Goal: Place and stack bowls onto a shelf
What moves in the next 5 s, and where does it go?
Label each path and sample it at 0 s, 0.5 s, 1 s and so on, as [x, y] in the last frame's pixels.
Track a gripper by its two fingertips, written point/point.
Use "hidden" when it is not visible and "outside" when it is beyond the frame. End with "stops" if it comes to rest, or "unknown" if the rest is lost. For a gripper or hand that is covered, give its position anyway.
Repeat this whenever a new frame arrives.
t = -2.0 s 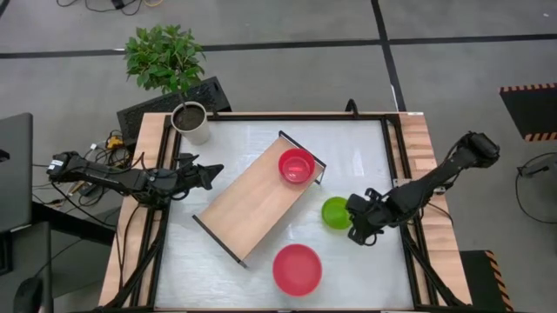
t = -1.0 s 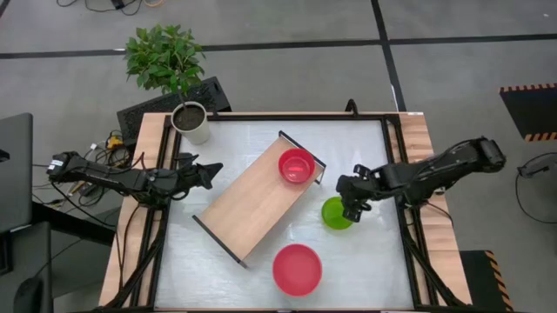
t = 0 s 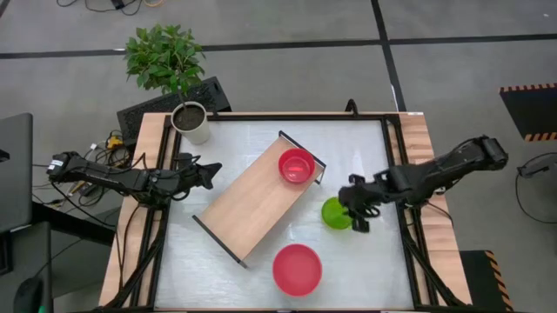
small light green bowl: [338, 213] [338, 213] [338, 213] [339, 213] [346, 210] [350, 208] [353, 205] [355, 203] [351, 200] [348, 192] [338, 179]
translucent yellow bowl: hidden hidden hidden hidden [346, 211] [350, 209] [353, 207] [353, 204] [347, 204] [326, 216] [307, 227]
robot's right gripper: [342, 214]/[342, 207] [349, 234]/[347, 226] [348, 232]/[346, 224] [350, 230]/[349, 224] [349, 227]/[349, 227] [347, 225]/[347, 224] [353, 221]/[353, 221] [354, 217]/[354, 217] [354, 218]/[354, 218] [353, 210]/[354, 210] [345, 190]/[345, 190]

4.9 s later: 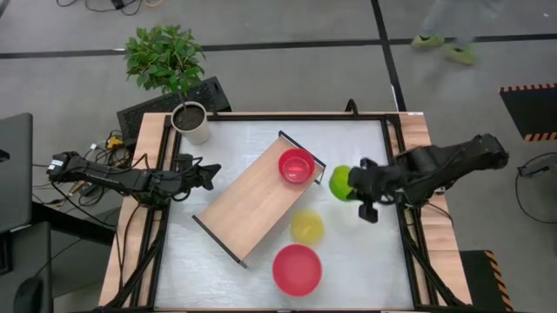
small light green bowl: [345, 183] [313, 160] [298, 159] [296, 160] [295, 160] [296, 163] [297, 163] [293, 161] stops
robot's right gripper: [347, 199]/[347, 198] [323, 171]/[323, 170] [307, 178]/[307, 177] [308, 175]/[307, 173] [307, 170]/[306, 166] [304, 170]/[301, 161] [302, 166]/[302, 166] [305, 170]/[305, 170] [328, 168]/[329, 165] [339, 207]/[340, 196] [330, 231]/[325, 220]

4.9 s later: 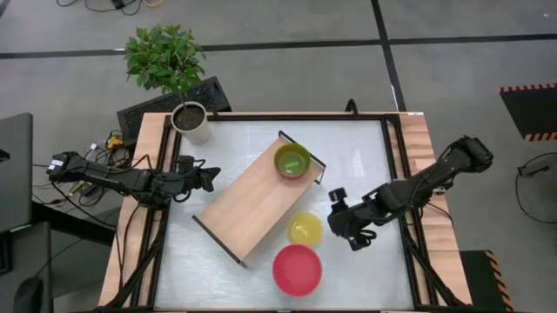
translucent yellow bowl: [305, 230] [304, 230] [304, 226] [305, 219] [312, 207] [325, 191] [299, 148] [298, 148] [296, 149] [295, 151] [294, 158]
robot's right gripper: [333, 230]/[329, 218] [330, 234]/[323, 226] [328, 233]/[320, 226] [321, 233]/[313, 228] [326, 223]/[326, 223] [336, 208]/[336, 208] [309, 165]/[309, 165] [308, 170]/[307, 170] [308, 163]/[307, 162] [308, 164]/[307, 162] [308, 165]/[302, 157]

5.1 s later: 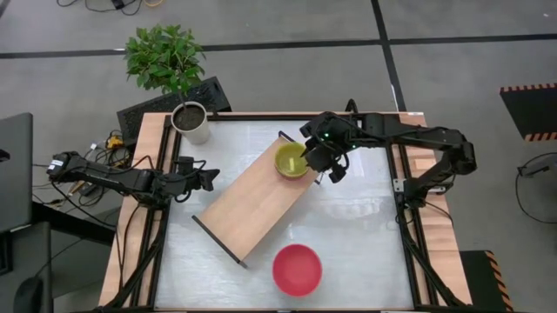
large red bowl: [297, 270] [297, 270] [297, 270] [297, 270] [298, 269] [298, 269] [298, 270] [305, 276] [306, 270] [283, 240] [260, 213]
robot's left gripper: [218, 170]/[219, 170] [219, 171]/[220, 172] [221, 178]/[222, 179] stops
robot's right gripper: [306, 166]/[301, 157] [316, 195]/[315, 187] [307, 228]/[309, 220] [308, 248]/[310, 239] [311, 253]/[313, 245] [313, 249]/[313, 248] [313, 257]/[317, 249] [316, 256]/[317, 253] [317, 246]/[318, 245] [284, 218]/[284, 217] [268, 195]/[269, 194]

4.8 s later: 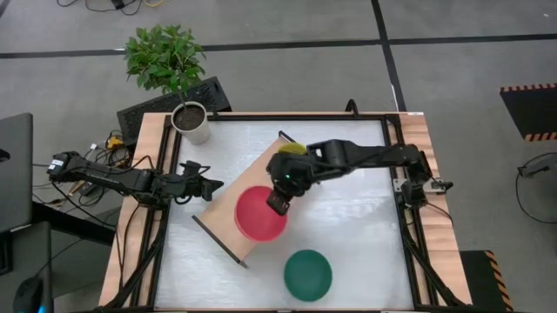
large red bowl: [261, 214] [259, 211] [258, 207] [255, 204] stops
robot's left gripper: [222, 182]/[223, 183] [222, 182]/[223, 183] [222, 182]/[223, 183] [222, 182]/[223, 183] [222, 182]/[223, 183] [222, 184]/[223, 184] [221, 184]/[222, 184] [208, 172]/[207, 172] stops
robot's right gripper: [273, 195]/[274, 194] [266, 191]/[267, 191] [268, 188]/[269, 186] [265, 187]/[268, 183] [265, 182]/[269, 176] [304, 235]/[306, 227] [324, 252]/[329, 244] [331, 261]/[337, 255] [327, 263]/[334, 256] [325, 264]/[333, 255] [327, 269]/[333, 263]

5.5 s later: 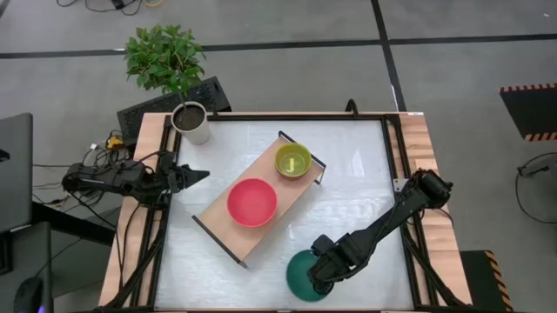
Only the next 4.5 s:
large dark green bowl: [311, 276] [317, 274] [297, 237] [257, 194] [257, 192] [256, 193] [255, 195] [256, 194] [256, 194] [252, 197]
robot's right gripper: [331, 271]/[335, 267] [333, 252]/[334, 251] [312, 216]/[313, 215] [274, 176]/[275, 175] [272, 174]/[273, 174] [270, 176]/[271, 174] [265, 176]/[270, 169] [269, 162]/[269, 161] [266, 162]/[266, 162] [261, 170]/[261, 170]

